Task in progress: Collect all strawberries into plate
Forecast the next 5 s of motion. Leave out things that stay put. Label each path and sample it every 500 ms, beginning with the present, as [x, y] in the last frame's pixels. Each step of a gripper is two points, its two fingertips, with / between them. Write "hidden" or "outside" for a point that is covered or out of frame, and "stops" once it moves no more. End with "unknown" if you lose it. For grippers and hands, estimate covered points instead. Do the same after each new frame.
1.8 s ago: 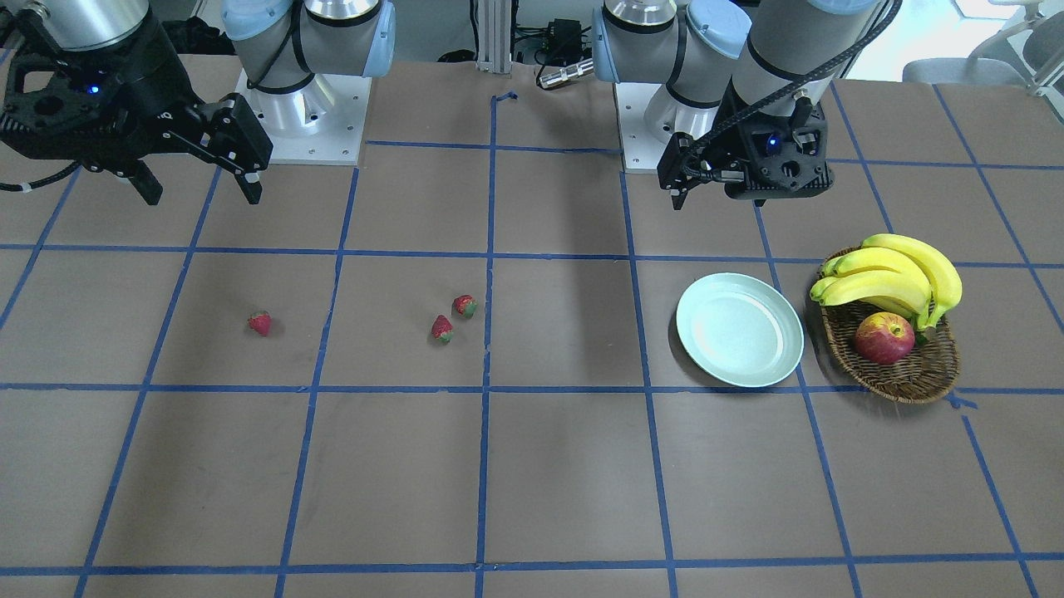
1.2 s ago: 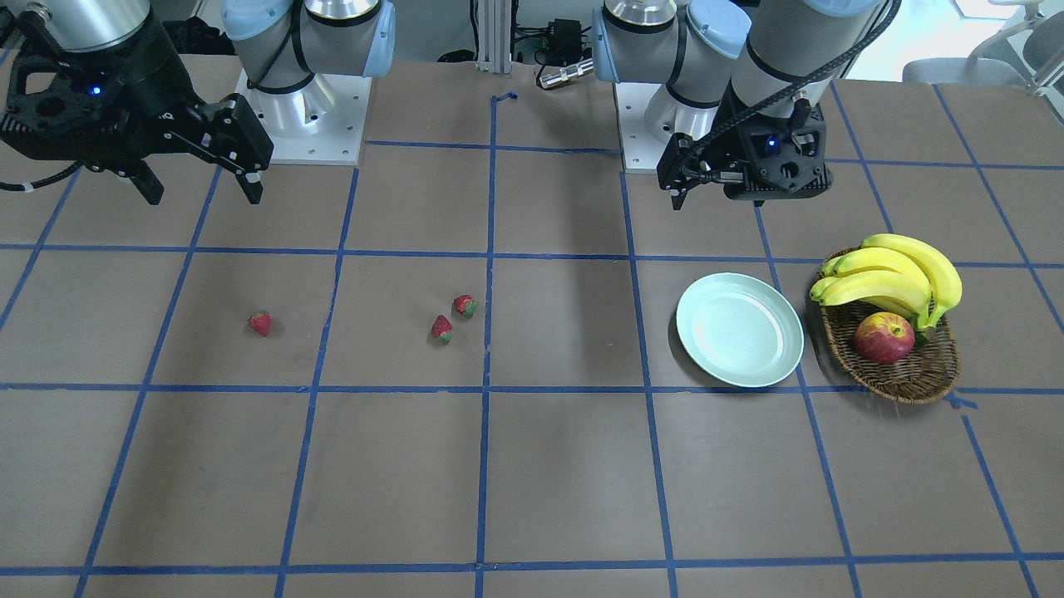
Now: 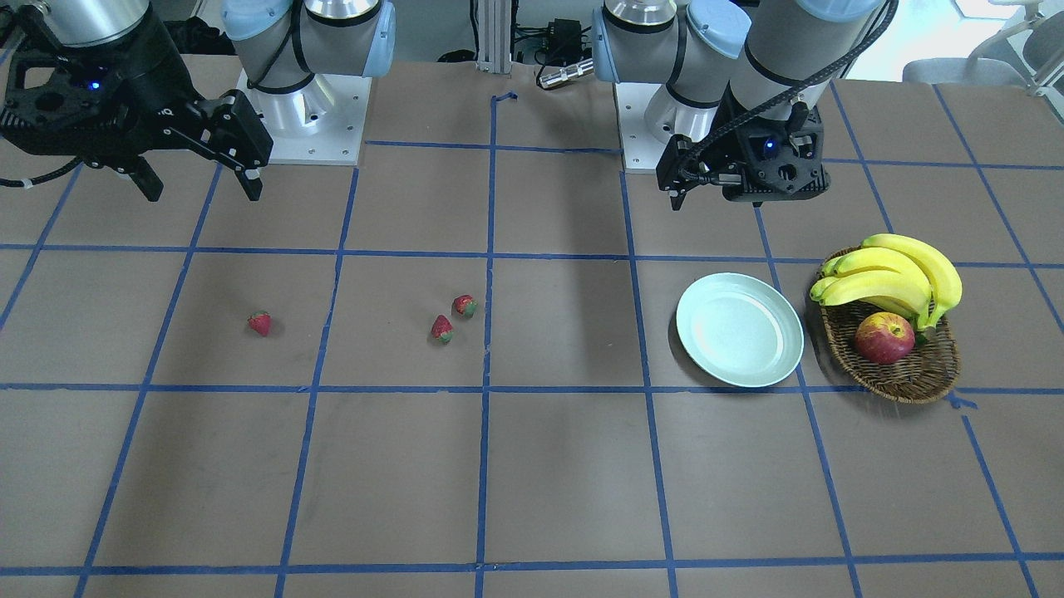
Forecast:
red strawberry: [464, 306] [464, 306] [464, 306] [464, 306] [464, 306] [464, 306] [464, 306] [469, 305] [506, 304] [543, 303] [566, 305]
robot's right gripper: [255, 195]/[162, 195] [256, 196]/[165, 196] [315, 218]/[228, 213] [428, 260]/[355, 245] [498, 305]/[444, 282] [486, 310]/[439, 284] [483, 310]/[435, 287] [479, 311]/[446, 297] [479, 309]/[458, 302] [539, 300]/[517, 299] [583, 310]/[562, 311]

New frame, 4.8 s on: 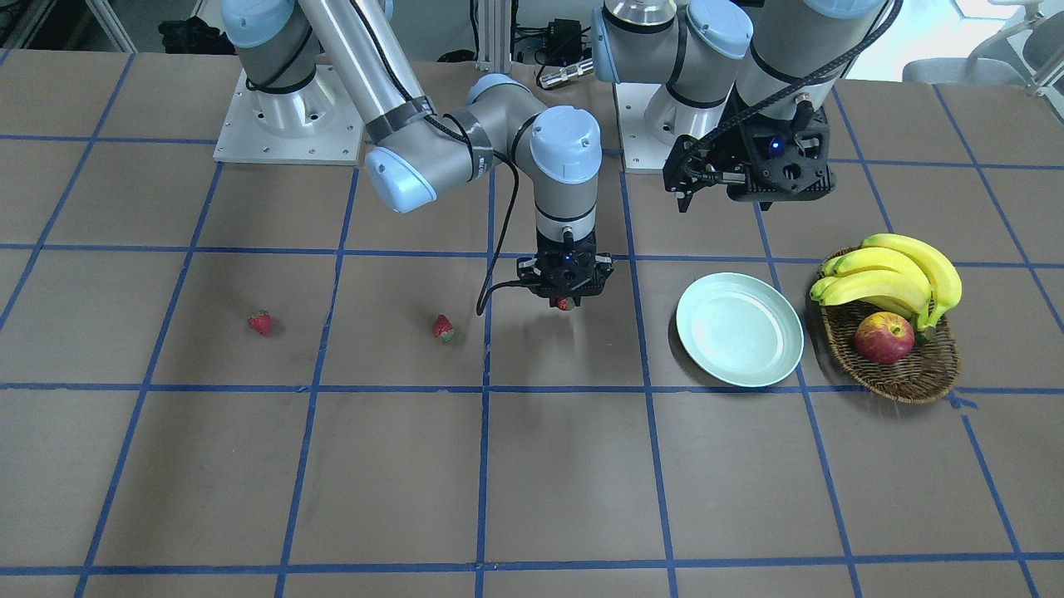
robot's right gripper: [572, 300]/[550, 301] [585, 315]/[562, 316] [573, 303]/[517, 305] [477, 307]/[417, 313] [462, 326]/[405, 323] [460, 327]/[405, 326] [458, 332]/[413, 332] [448, 334]/[427, 333] [498, 318]/[477, 318] [537, 314]/[518, 313] [553, 318]/[514, 316]

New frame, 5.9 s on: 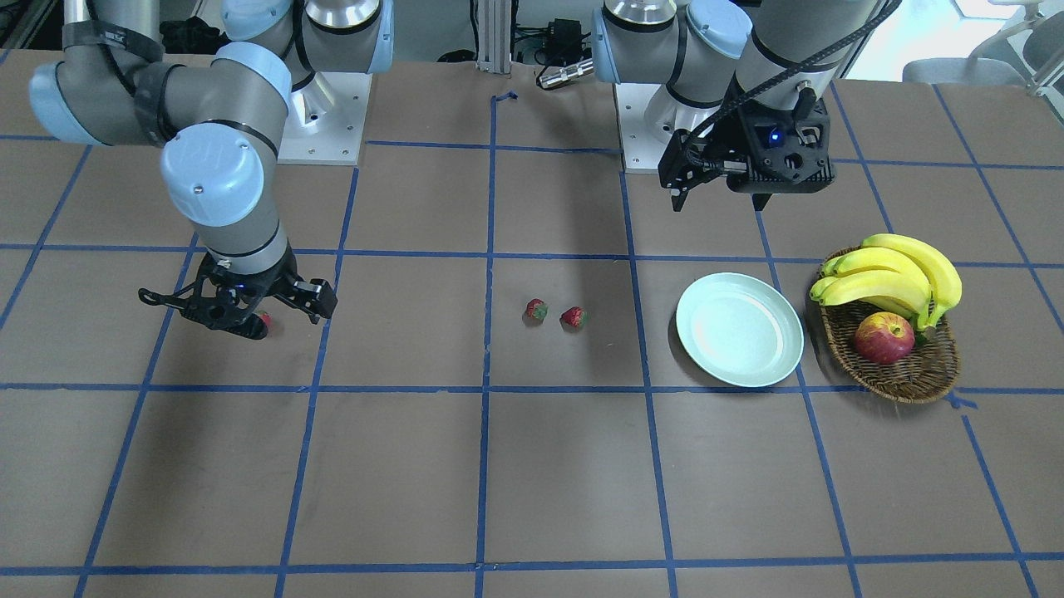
red strawberry: [259, 322] [259, 322] [259, 322] [259, 326] [258, 331] [258, 334] hidden hidden hidden hidden [515, 354]
robot's left gripper: [752, 206]/[678, 207] [752, 206]/[678, 207] [752, 206]/[678, 207] [751, 206]/[678, 207] [751, 206]/[678, 207] [751, 207]/[678, 208] [751, 209]/[678, 210] [749, 211]/[676, 213] [753, 212]/[680, 214] [776, 216]/[702, 222] [761, 226]/[690, 233]
robot's right gripper: [320, 319]/[258, 300] [288, 311]/[230, 303] [286, 319]/[227, 321] [281, 319]/[230, 322] [265, 325]/[244, 326] [318, 331]/[296, 331] [469, 330]/[448, 328] [521, 337]/[502, 334] [532, 341]/[512, 337] [546, 331]/[494, 322] [415, 303]/[347, 297]

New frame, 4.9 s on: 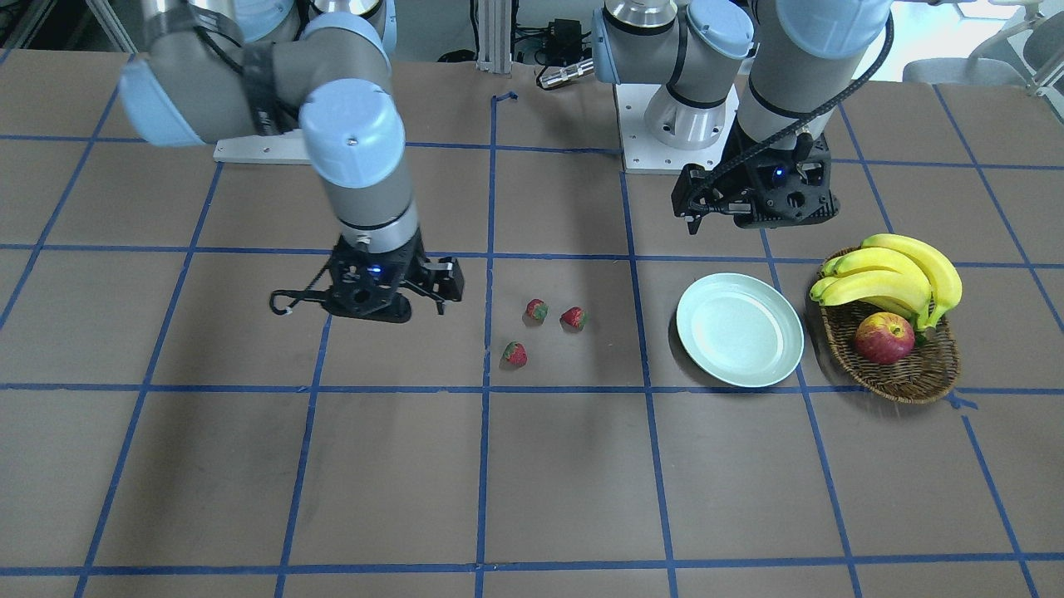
robot's left gripper: [766, 223]/[694, 229] [700, 276]/[639, 286] [638, 298]/[585, 315] [610, 313]/[561, 332] [603, 312]/[558, 329] [595, 313]/[561, 326] [580, 317]/[563, 323] [623, 336]/[604, 343] [701, 342]/[681, 346] [753, 330]/[734, 333] [764, 326]/[745, 330]
robot's right gripper: [441, 308]/[375, 301] [282, 253]/[196, 252] [276, 188]/[178, 193] [278, 212]/[182, 218] [274, 215]/[175, 221] stops

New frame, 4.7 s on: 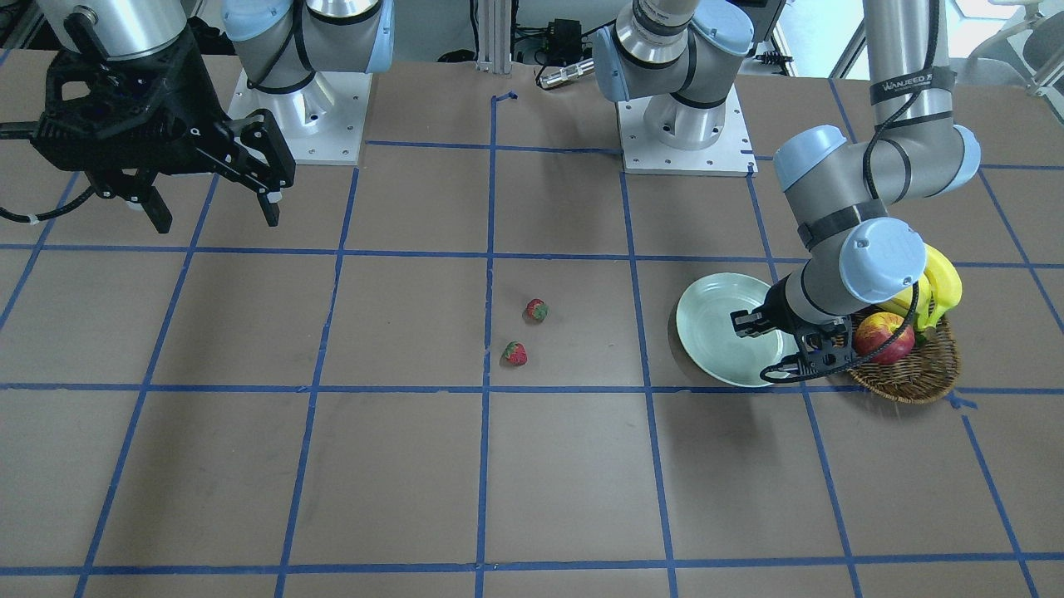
robot's left gripper: [759, 328]/[740, 331] [766, 326]/[745, 330] [780, 329]/[724, 339] [673, 325]/[616, 337] [583, 308]/[529, 321] [561, 306]/[512, 317] [545, 310]/[521, 315] [558, 321]/[539, 325] [669, 314]/[647, 317] [749, 312]/[728, 314] [778, 314]/[757, 316]

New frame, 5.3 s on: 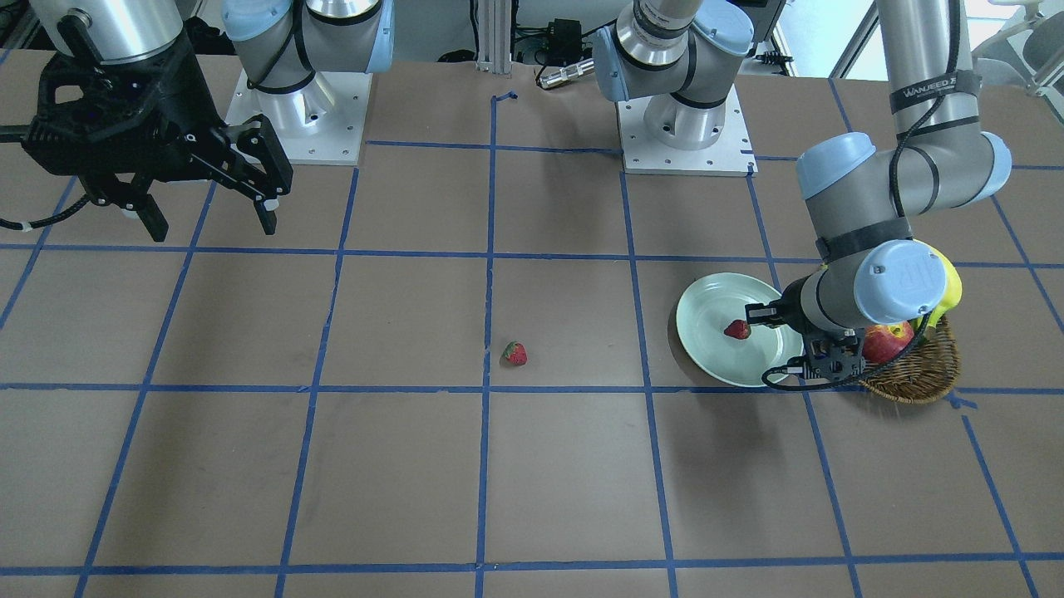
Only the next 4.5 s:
red strawberry: [515, 354] [515, 354] [515, 354] [515, 354] [515, 354] [517, 353] [519, 353] [525, 356] [595, 360] [680, 359]
robot's left gripper: [778, 316]/[758, 318] [785, 319]/[752, 322] [790, 329]/[731, 335] [665, 337]/[607, 345] [587, 330]/[536, 344] [552, 323]/[507, 347] [544, 334]/[503, 360] [526, 347]/[509, 356] [579, 366]/[560, 375] [703, 348]/[683, 354]

